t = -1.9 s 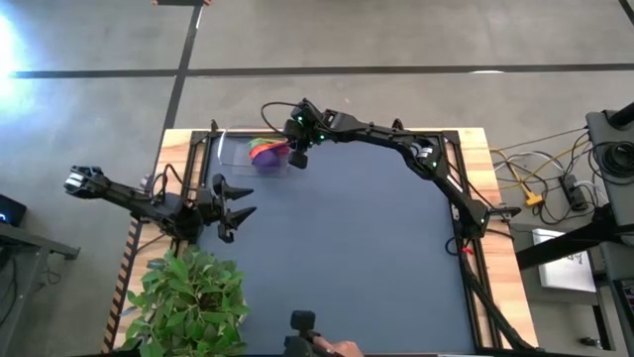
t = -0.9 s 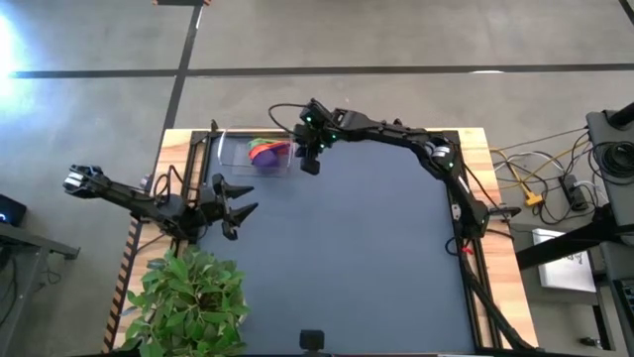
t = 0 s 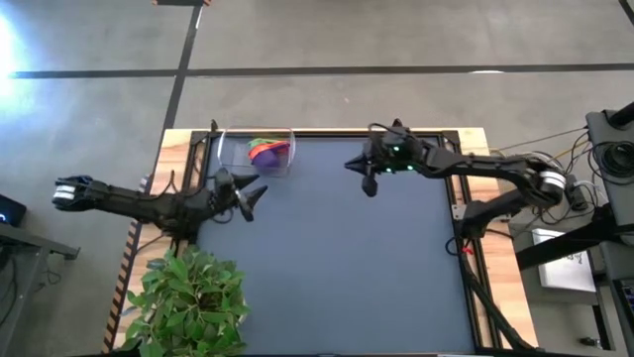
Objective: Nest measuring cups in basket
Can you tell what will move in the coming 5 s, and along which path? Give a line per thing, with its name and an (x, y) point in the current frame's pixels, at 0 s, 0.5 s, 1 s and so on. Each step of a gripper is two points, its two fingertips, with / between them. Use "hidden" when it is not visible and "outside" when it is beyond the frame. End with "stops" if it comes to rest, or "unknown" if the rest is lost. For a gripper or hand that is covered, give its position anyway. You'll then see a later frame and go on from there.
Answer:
robot's left gripper: (259, 177)/(267, 187) (255, 149)/(264, 158) (256, 143)/(267, 153) (254, 137)/(266, 147) (256, 140)/(267, 150) (263, 139)/(275, 150) (275, 145)/(288, 156) (278, 134)/(289, 145) (267, 138)/(277, 150) (269, 140)/(278, 152) (270, 145)/(276, 154)
robot's right gripper: (345, 164)/(345, 163) (361, 171)/(362, 170) (364, 177)/(364, 176) stops

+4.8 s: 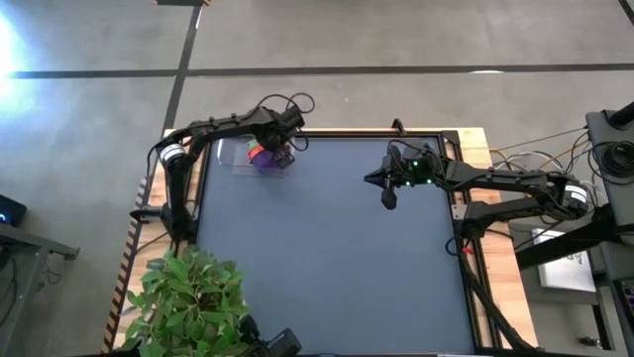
blue measuring cup: (263, 150) hidden hidden hidden hidden hidden hidden hidden (295, 174) (292, 182) (290, 190)
robot's left gripper: (269, 142)/(277, 153) (282, 158)/(283, 160) (280, 157)/(281, 158) (269, 150)/(272, 160) (270, 156)/(272, 166) (272, 157)/(272, 159) (273, 140)/(274, 142) (288, 139)/(288, 141) (305, 159)/(306, 161) (299, 177)/(300, 179) (304, 193)/(304, 195)

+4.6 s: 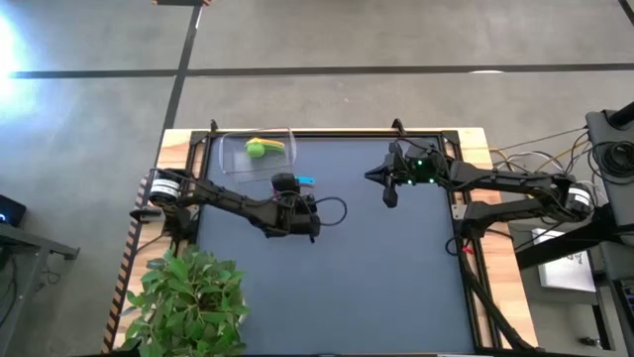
blue measuring cup: (291, 184) (290, 191) (288, 198) stops
yellow measuring cup: (263, 144) (263, 144) (263, 144) (263, 144) (263, 144) (263, 144) (264, 144) (265, 145) (265, 145) hidden (265, 160)
robot's left gripper: (298, 179)/(299, 180) (305, 196)/(306, 200) (316, 214)/(318, 227) (292, 163)/(296, 173) (268, 146)/(274, 152) (265, 143)/(271, 150) (257, 142)/(263, 148) (253, 143)/(259, 149) (255, 146)/(261, 152) (259, 156)/(265, 161) (259, 157)/(265, 163)

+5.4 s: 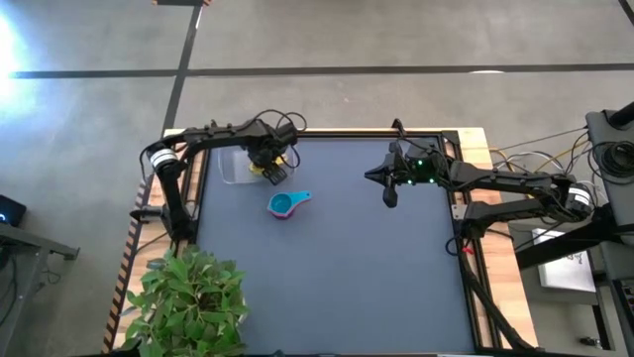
yellow measuring cup: (263, 165) (263, 165) (263, 162) (263, 150) (276, 159) (294, 188) hidden hidden (286, 203) stops
robot's left gripper: (260, 164)/(265, 171) (260, 165)/(265, 171) (262, 168)/(262, 168) (264, 156)/(264, 156) (272, 163)/(272, 163) (289, 198)/(289, 198) (292, 203)/(293, 203) (289, 205)/(289, 205) (287, 202)/(293, 207) (302, 184)/(309, 191) (305, 185)/(305, 186)

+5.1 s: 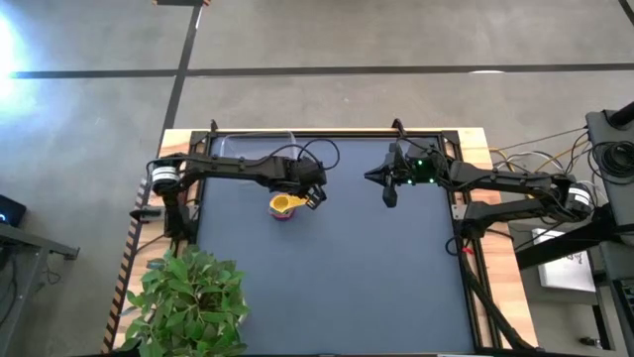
yellow measuring cup: (285, 202) (284, 205) (280, 209) (277, 209) (274, 208) (271, 207) (271, 206) (272, 204) (273, 204) (277, 203) (277, 199)
robot's left gripper: (304, 185)/(304, 185) (306, 196)/(306, 196) (290, 218)/(290, 218) (310, 212)/(310, 212) (296, 215)/(296, 215) (279, 212)/(279, 212) (260, 199)/(268, 207) (252, 204)/(263, 212) (261, 207)/(272, 216) (269, 209)/(281, 217) (266, 202)/(279, 212)

